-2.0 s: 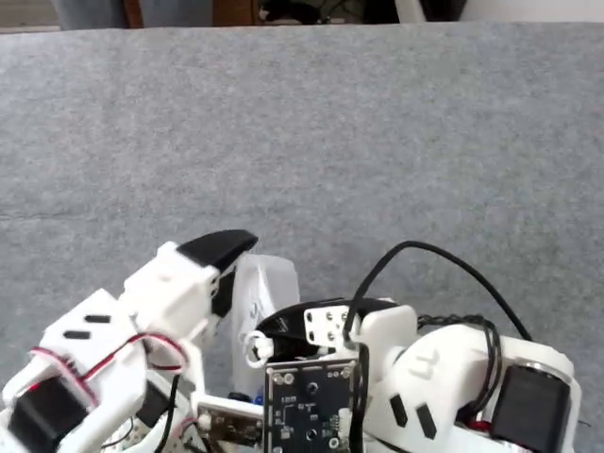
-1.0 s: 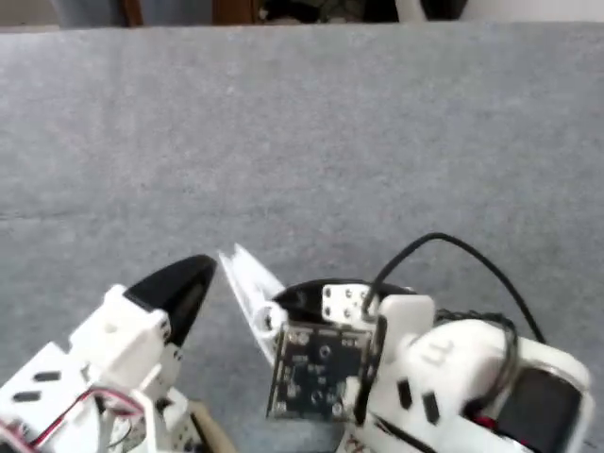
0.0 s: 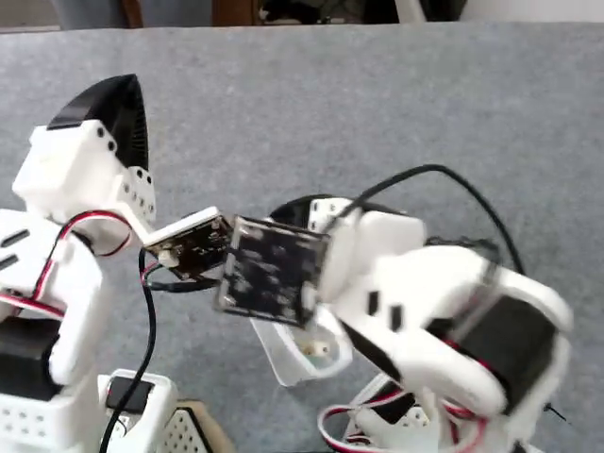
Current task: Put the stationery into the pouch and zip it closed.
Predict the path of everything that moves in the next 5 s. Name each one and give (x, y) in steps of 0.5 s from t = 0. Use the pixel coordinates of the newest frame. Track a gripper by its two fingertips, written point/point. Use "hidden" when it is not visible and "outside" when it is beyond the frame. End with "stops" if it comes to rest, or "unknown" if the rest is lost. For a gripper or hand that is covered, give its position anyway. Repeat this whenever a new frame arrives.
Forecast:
translucent zipper pouch: (293, 308) (283, 318) (277, 323) (328, 245) (349, 207) (324, 228) (310, 242) stops
cream pen: (300, 311) hidden (278, 340) hidden hidden hidden hidden hidden hidden hidden hidden
left gripper: (133, 76)/(137, 81) (171, 104)/(175, 109) (180, 159)/(182, 165) (173, 180)/(176, 186) (184, 180)/(186, 186) (203, 188)/(204, 195) (212, 206)/(213, 228) (218, 223)/(217, 260) (231, 229)/(228, 263) (253, 236)/(250, 276) (280, 228)/(271, 267)
right gripper: (268, 217)/(272, 233) (259, 229)/(263, 245) (267, 237)/(271, 253) (308, 169)/(307, 182) (318, 153)/(315, 164) (298, 203)/(296, 215) (286, 233)/(285, 245) (286, 233)/(285, 245) (286, 233)/(285, 245) (286, 233)/(285, 245) (297, 241)/(296, 253)

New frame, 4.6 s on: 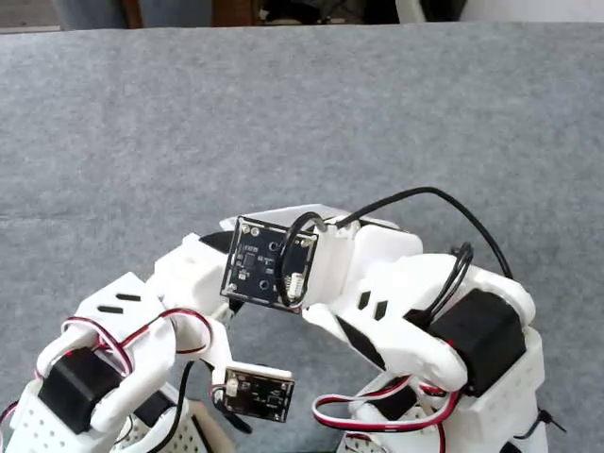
translucent zipper pouch: (310, 242) (308, 245) (308, 245) (296, 247) (298, 244) (256, 214) (210, 217) (201, 224) (193, 231) stops
left gripper: (258, 238)/(255, 279) (285, 226)/(275, 264) (286, 221)/(279, 245) (281, 240)/(278, 248) (285, 242)/(281, 250) (254, 219)/(251, 231) (253, 218)/(252, 229) (231, 227)/(234, 239) (210, 235)/(217, 249) stops
right gripper: (286, 233)/(285, 245) (300, 243)/(299, 255) (299, 244)/(299, 257) (297, 246)/(298, 258) (297, 248)/(298, 260) (295, 215)/(295, 226) (298, 195)/(296, 204) (306, 193)/(297, 205) (313, 190)/(298, 206) (358, 152)/(289, 211) (362, 137)/(276, 212)

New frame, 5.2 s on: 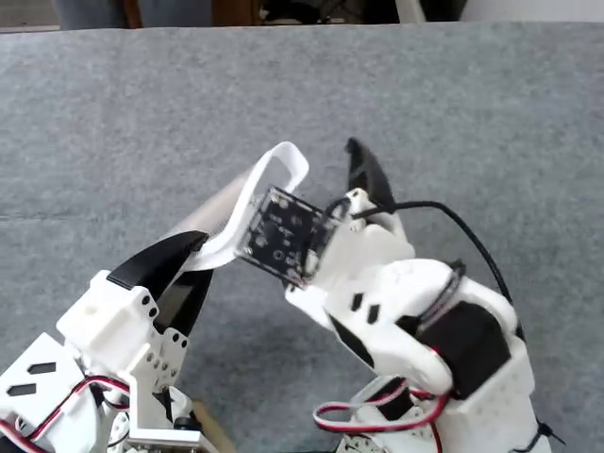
translucent zipper pouch: (192, 232) (198, 231) (203, 230) (208, 229) (240, 216) (273, 203) (285, 206) (277, 218) (274, 227) stops
green and white glue stick: hidden hidden hidden hidden hidden hidden (255, 243) (244, 248) (239, 260) stops
blue pen: hidden hidden hidden hidden hidden hidden (276, 214) (266, 217) (264, 237) (265, 251) (265, 251)
pastel blue and peach pen: hidden hidden hidden hidden hidden hidden (283, 219) (273, 224) (267, 237) stops
cream pen: hidden hidden hidden hidden hidden hidden (270, 194) (262, 184) (257, 194) stops
lavender eraser: hidden hidden hidden hidden hidden hidden (212, 243) (201, 244) (196, 245) stops
left gripper: (209, 236)/(215, 250) (212, 235)/(219, 249) (215, 233)/(222, 247) (219, 232)/(226, 245) (213, 234)/(219, 245) (208, 237)/(212, 245) (195, 220)/(199, 227) (181, 186)/(186, 193) (161, 199)/(166, 204) (126, 229)/(133, 234) (136, 270)/(141, 273)
right gripper: (351, 140)/(270, 210) (339, 152)/(283, 202) (328, 164)/(295, 194) (316, 176)/(308, 186) (336, 169)/(329, 177) (355, 162)/(349, 169) (362, 170)/(358, 176) (356, 199)/(351, 206) (399, 216)/(356, 232) (489, 223)/(378, 253) (497, 261)/(389, 274)

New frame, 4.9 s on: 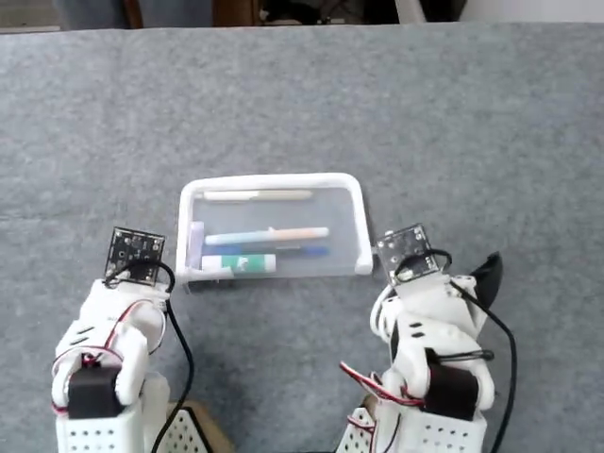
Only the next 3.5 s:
left gripper: (133, 263)/(139, 266) (146, 295)/(152, 298) (146, 297)/(152, 300) (145, 302)/(145, 305) (143, 307)/(138, 310) stops
right gripper: (497, 253)/(389, 272) (494, 293)/(392, 285) (493, 278)/(396, 283) (430, 289)/(377, 295) (367, 300)/(358, 307) stops

